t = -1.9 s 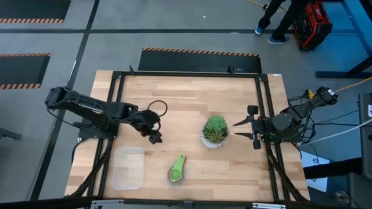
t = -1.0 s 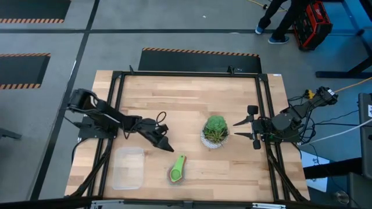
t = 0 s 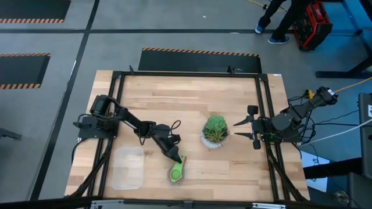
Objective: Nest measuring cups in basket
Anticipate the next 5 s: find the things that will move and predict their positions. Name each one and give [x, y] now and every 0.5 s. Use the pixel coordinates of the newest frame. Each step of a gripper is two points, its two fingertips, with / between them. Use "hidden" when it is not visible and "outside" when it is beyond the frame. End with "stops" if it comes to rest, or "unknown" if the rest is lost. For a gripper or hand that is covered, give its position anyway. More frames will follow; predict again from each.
robot's left gripper: [178, 163]/[181, 164] [178, 165]/[182, 166] [181, 166]/[184, 167] [184, 172]/[188, 174] [184, 172]/[187, 174] [184, 172]/[187, 174] [185, 173]/[187, 174] [185, 173]/[186, 174] stops

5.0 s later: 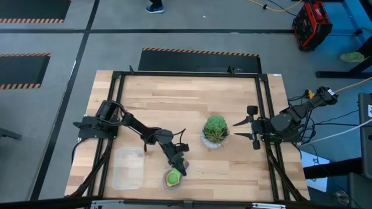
stacked colorful measuring cups: [174, 176] [160, 171] [146, 166] [133, 161] [132, 161] [133, 160] [132, 158] [132, 158] [131, 159] [132, 161] [132, 164]
robot's left gripper: [185, 176]/[186, 176] [178, 173]/[178, 172] [159, 167]/[159, 167] [141, 167]/[140, 168] [140, 167]/[139, 168] [141, 166]/[140, 167] [141, 163]/[140, 163] [138, 162]/[138, 163] [139, 163]/[138, 164] [141, 166]/[140, 167] [137, 171]/[136, 172]

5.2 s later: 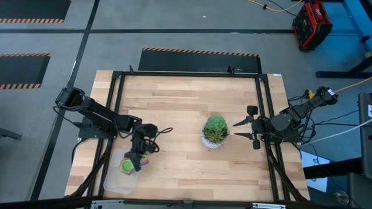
robot's left gripper: [139, 171]/[138, 171] [135, 174]/[134, 174] [137, 173]/[135, 174] [136, 178]/[134, 178] [136, 179]/[134, 179] [135, 178]/[133, 178] [132, 177]/[131, 178] [130, 178]/[129, 179] [134, 176]/[132, 178] stops

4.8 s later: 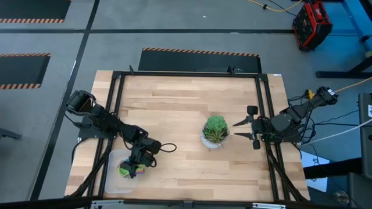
stacked colorful measuring cups: [130, 170] [130, 169] [130, 169] [131, 169] [132, 170] [133, 170] [133, 170] [134, 169] [135, 167] stops
robot's left gripper: [135, 176]/[133, 178] [136, 176]/[134, 178] [136, 176]/[135, 178] [137, 177]/[134, 179] [139, 177]/[137, 178] [141, 175]/[138, 177] [142, 174]/[138, 177] [146, 170]/[142, 173] [151, 165]/[147, 167] [166, 154]/[162, 158] [192, 130]/[188, 138]

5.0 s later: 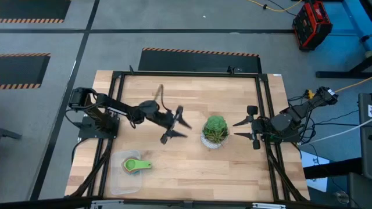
robot's left gripper: [192, 130]/[188, 138] [176, 105]/[174, 114] [151, 111]/[150, 120] [149, 117]/[147, 125] [146, 118]/[145, 126] [147, 119]/[146, 127] [147, 116]/[146, 124] [148, 116]/[146, 124] [148, 118]/[146, 126] [149, 114]/[148, 122] [149, 114]/[148, 121]
robot's right gripper: [234, 133]/[233, 126] [234, 133]/[233, 126] [234, 132]/[233, 125] [247, 120]/[246, 113] [251, 118]/[250, 110] [243, 120]/[243, 114] [238, 121]/[238, 114] [234, 116]/[236, 109] [234, 110]/[236, 104] stops

